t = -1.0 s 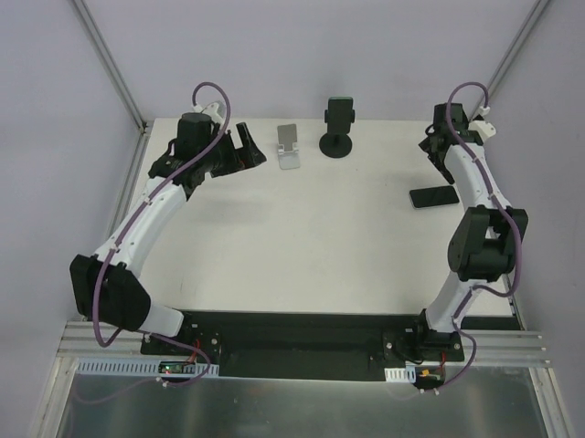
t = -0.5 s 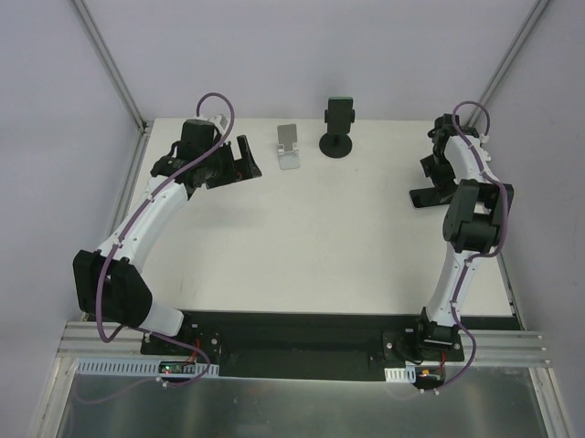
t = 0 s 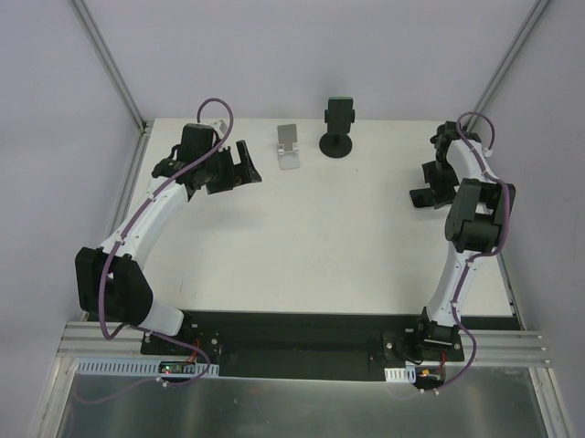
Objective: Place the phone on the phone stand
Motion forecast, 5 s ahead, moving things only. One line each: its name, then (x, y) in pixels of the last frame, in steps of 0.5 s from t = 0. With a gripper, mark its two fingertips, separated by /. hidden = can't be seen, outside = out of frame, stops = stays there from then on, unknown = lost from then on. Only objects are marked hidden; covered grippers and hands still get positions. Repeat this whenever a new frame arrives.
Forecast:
black phone: (434, 196) (434, 196) (434, 196) (434, 196) (428, 196) (404, 190) (362, 161) (292, 120) (285, 122) (287, 128) (291, 131)
robot's right gripper: (430, 184)/(438, 207) (436, 189)/(442, 213) (437, 186)/(444, 209) (435, 189)/(442, 208) (434, 190)/(440, 208) (407, 180)/(418, 196) (358, 147)/(376, 157) (282, 117)/(302, 113) (278, 121)/(297, 117) (277, 128)/(297, 123) (281, 127)/(301, 125)

